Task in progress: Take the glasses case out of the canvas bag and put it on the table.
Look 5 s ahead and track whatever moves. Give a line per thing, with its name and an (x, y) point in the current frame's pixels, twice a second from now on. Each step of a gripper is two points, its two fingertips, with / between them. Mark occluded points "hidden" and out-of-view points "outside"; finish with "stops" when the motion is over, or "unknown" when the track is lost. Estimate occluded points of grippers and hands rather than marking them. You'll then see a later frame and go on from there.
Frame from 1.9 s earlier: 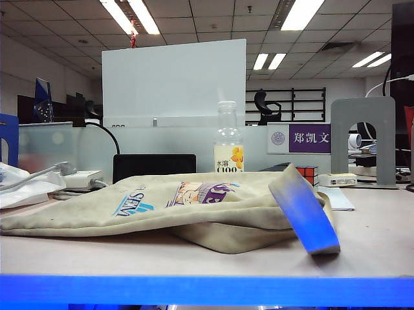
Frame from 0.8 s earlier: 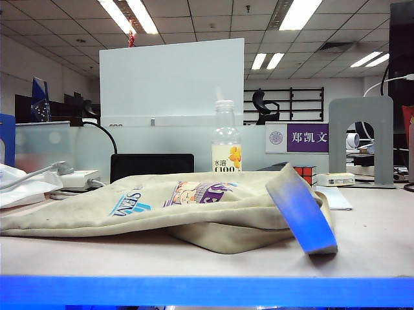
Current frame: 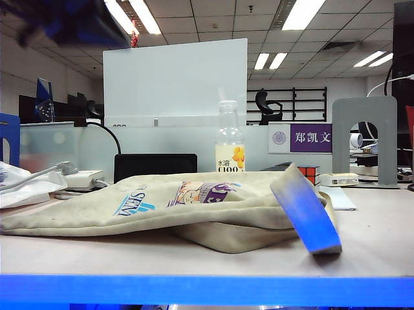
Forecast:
beige canvas bag: (188, 207) (188, 207) (188, 207) (189, 207) (202, 186) (212, 189) (218, 187) (219, 183) (220, 188) stops
robot's left gripper: (132, 47)/(133, 47) (206, 146)/(225, 130) (306, 139)/(342, 115) (283, 201)/(321, 184) (367, 31)/(368, 28) (363, 10)/(365, 7) (382, 9)/(383, 6) outside (382, 16)/(384, 13) (391, 9)/(393, 5) (393, 9)/(395, 5)
robot's right gripper: outside outside outside outside outside outside (411, 84)/outside (387, 74)/(398, 137) (392, 83)/outside (394, 47)/outside (399, 36)/outside

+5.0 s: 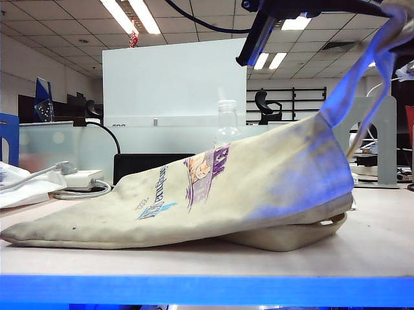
beige canvas bag: (219, 187) (217, 186) (213, 200) (213, 200) (211, 204) (208, 208) stops
robot's left gripper: (393, 9)/(395, 5) outside (380, 34)/outside (345, 139)/(395, 82) (395, 72)/outside (375, 232)/outside (361, 236)/outside (401, 251)/outside outside outside outside
robot's right gripper: (399, 36)/outside (396, 54)/outside (389, 54)/(410, 83) outside outside outside stops

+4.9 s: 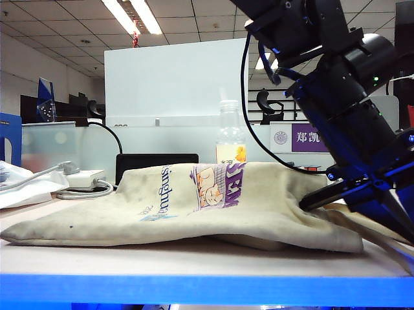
robot's left gripper: outside outside (398, 246)/outside outside outside outside outside outside outside outside (407, 15)/(408, 13)

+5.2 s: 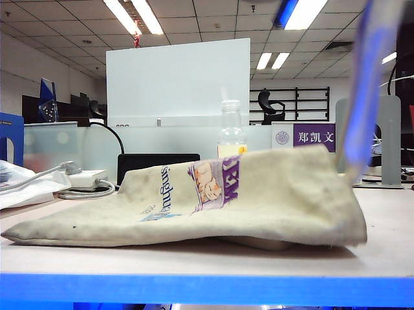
beige canvas bag: (213, 200) (213, 188) (204, 158) (199, 153) (193, 148) (194, 146) (197, 155) (195, 148) (193, 143) stops
robot's right gripper: outside outside outside (313, 55)/(316, 61) (272, 120)/(279, 129) (255, 64)/(261, 74) outside/(286, 24) (248, 2)/(246, 36) (279, 1)/(276, 32) (248, 16)/(247, 48) (206, 52)/(211, 80)

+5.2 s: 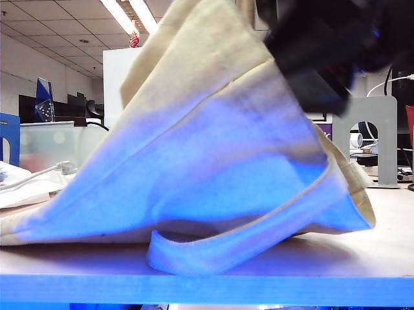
beige canvas bag: (191, 146) (191, 143) (184, 142) (168, 148) (159, 152) (149, 156) (155, 154) (157, 163) (152, 177) (152, 175) (141, 163)
blue glasses case: hidden hidden hidden hidden hidden hidden hidden hidden (170, 220) (162, 226) hidden
robot's left gripper: outside outside outside outside outside outside (128, 13)/(129, 13) (156, 39)/(157, 38) (192, 6)/(193, 5) (192, 2)/(193, 0) (111, 38)/(113, 38)
robot's right gripper: (223, 71)/(229, 98) (223, 162)/(232, 172) (219, 198)/(237, 196) (208, 170)/(234, 162) (210, 212)/(239, 200) (162, 244)/(187, 238) (189, 157)/(212, 162) (198, 218)/(229, 215) (161, 238)/(204, 220) (145, 238)/(179, 228) (204, 119)/(231, 123)

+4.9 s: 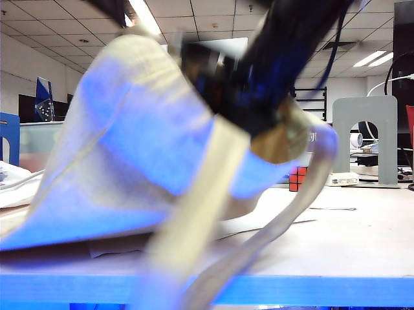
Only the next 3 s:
beige canvas bag: (142, 155) (140, 181) (144, 183) (150, 185) (153, 184) (157, 183) (158, 183)
blue glasses case: hidden (271, 84) (361, 107) (377, 175) (371, 188) (365, 201) (362, 207)
robot's left gripper: (133, 34)/(134, 34) (98, 43)/(99, 43) (107, 45)/(109, 44) (144, 37)/(145, 37) (172, 30)/(173, 29) stops
robot's right gripper: (185, 149)/(213, 151) (273, 87)/(299, 90) (361, 100)/(392, 100) (381, 193)/outside (360, 224)/(393, 225) (343, 202)/(392, 207) (338, 60)/(384, 76)

